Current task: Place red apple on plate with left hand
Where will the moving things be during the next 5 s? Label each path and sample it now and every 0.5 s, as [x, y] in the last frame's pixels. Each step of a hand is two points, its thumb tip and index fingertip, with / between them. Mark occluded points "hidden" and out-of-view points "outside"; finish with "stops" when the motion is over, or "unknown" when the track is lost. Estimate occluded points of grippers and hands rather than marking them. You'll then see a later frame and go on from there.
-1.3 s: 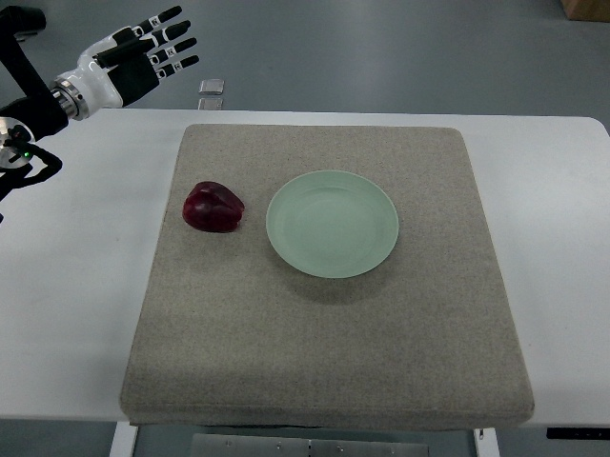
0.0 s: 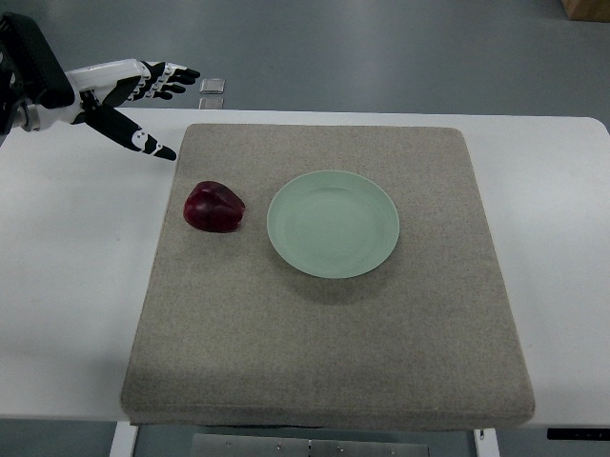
red apple: [213, 207] [213, 207] [213, 207] [214, 206] [216, 189] [272, 186] [307, 193] [317, 207] [318, 218] stops
black and white robot hand: [174, 157]/[198, 74] [169, 237]/[214, 166] [196, 239]/[239, 173] [199, 241]/[244, 184] [206, 219]/[242, 176] [261, 216]/[299, 173] [296, 222]/[333, 179] [307, 236]/[344, 194] [304, 245]/[353, 188] [287, 197]/[323, 123] [246, 117]/[252, 49]

